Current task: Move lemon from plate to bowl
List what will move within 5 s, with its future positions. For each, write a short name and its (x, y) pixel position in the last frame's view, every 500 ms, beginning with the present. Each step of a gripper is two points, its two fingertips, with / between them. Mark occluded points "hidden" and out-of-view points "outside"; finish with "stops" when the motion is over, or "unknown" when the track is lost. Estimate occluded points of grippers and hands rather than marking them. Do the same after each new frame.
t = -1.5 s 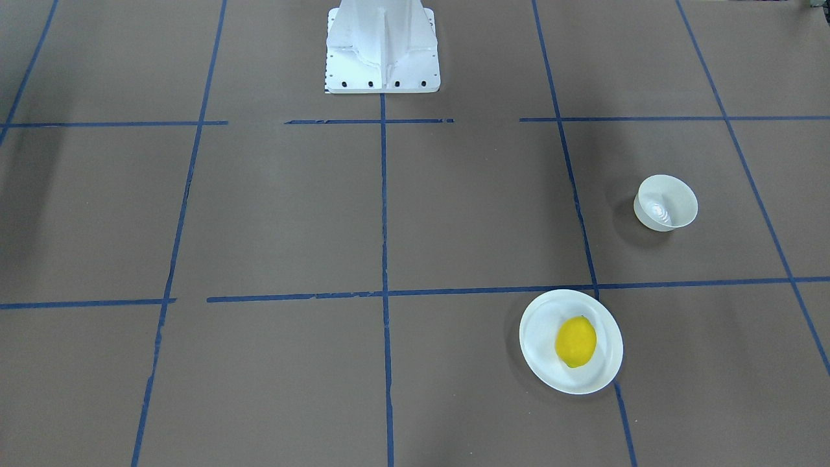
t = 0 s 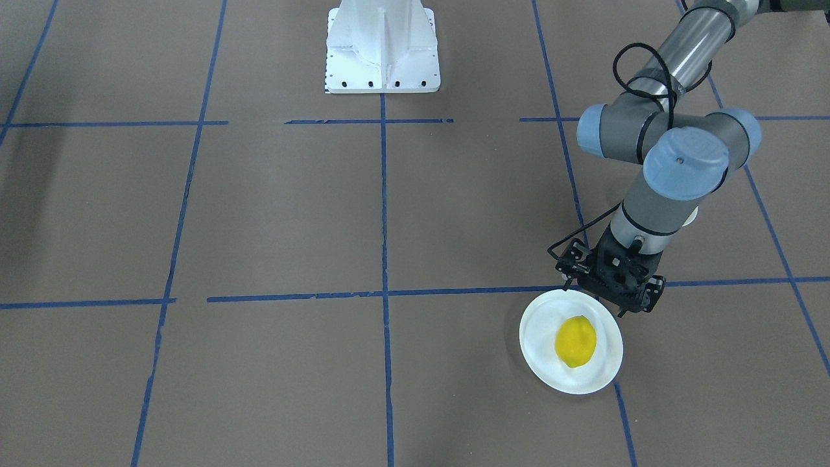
yellow lemon: (576, 341) (576, 341) (576, 341) (577, 344) (595, 324) (629, 278) (664, 231) (668, 216) (662, 210) (658, 205) (658, 205)
robot's left gripper: (617, 316)/(567, 291) (607, 336)/(559, 311) (607, 352)/(558, 328) (605, 361)/(557, 338) (598, 363)/(557, 345) (609, 327)/(572, 313) (672, 244)/(636, 236) (706, 200)/(674, 197) (695, 202)/(664, 202) (691, 204)/(654, 202) (720, 197)/(677, 190)

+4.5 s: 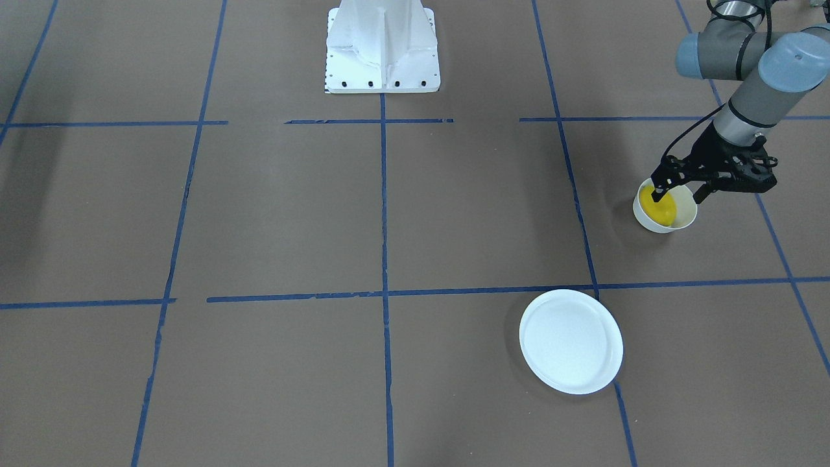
robot's left gripper: (691, 204)/(655, 202) (715, 197)/(672, 192) outside/(792, 169) outside outside outside outside outside outside outside outside

